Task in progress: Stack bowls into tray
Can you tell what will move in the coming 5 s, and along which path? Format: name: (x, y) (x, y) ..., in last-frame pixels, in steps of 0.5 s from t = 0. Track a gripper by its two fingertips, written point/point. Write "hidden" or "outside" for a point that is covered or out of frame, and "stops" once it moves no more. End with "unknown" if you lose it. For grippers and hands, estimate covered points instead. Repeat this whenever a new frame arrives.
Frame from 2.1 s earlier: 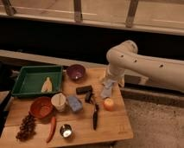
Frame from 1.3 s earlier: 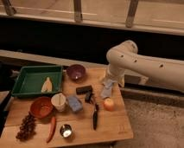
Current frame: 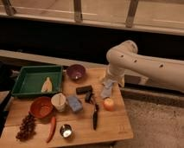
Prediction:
robot's right gripper: (103, 81)/(124, 85) (97, 79)/(118, 80) (76, 78)/(97, 74) (51, 89)/(70, 78) (48, 91)/(68, 79) (49, 95)/(67, 81) (35, 94)/(52, 79) (32, 97)/(47, 81) (32, 97)/(47, 82) (35, 103)/(50, 88) (37, 106)/(52, 92)

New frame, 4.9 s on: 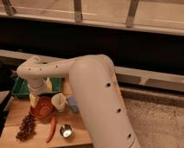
red bowl: (42, 108) (42, 108) (41, 109) (39, 110) (38, 112) (35, 111) (32, 102) (37, 87) (54, 73) (58, 70) (62, 68)
robot's right gripper: (37, 105)/(52, 92) (37, 108)/(53, 95) (40, 110)/(56, 97) (44, 110)/(58, 98) (46, 107)/(51, 102) (46, 104)/(47, 103) (42, 96)/(43, 95) (47, 80)/(48, 79) (68, 66)/(69, 66) (69, 66)/(70, 65) (73, 65)/(74, 64)

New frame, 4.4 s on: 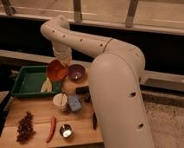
red bowl: (57, 71) (61, 69) (65, 67) (69, 65) (71, 66) (72, 67) (72, 67) (72, 67) (74, 67) (76, 71) (76, 71)
robot's right gripper: (69, 66)/(70, 65) (72, 66)/(73, 65) (78, 62)/(79, 62) (80, 64)/(81, 64) (83, 66)/(85, 66) (80, 67)/(85, 67) (80, 67)/(85, 67) (79, 67)/(86, 67) (76, 66)/(91, 66) (79, 67)/(94, 68) (79, 69)/(94, 70)

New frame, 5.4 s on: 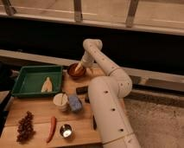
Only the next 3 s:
red bowl: (76, 71) (75, 71) (74, 70) (74, 67) (72, 65) (69, 64) (66, 64)
purple bowl: (76, 72) (75, 73) (74, 71) (74, 68) (72, 66) (69, 65) (66, 65)
robot's right gripper: (78, 72)/(93, 73) (78, 74)/(88, 75) (81, 74)/(83, 74) (82, 71)/(83, 71) (81, 65)/(82, 65) (76, 65)/(77, 65) (76, 65)/(77, 65)

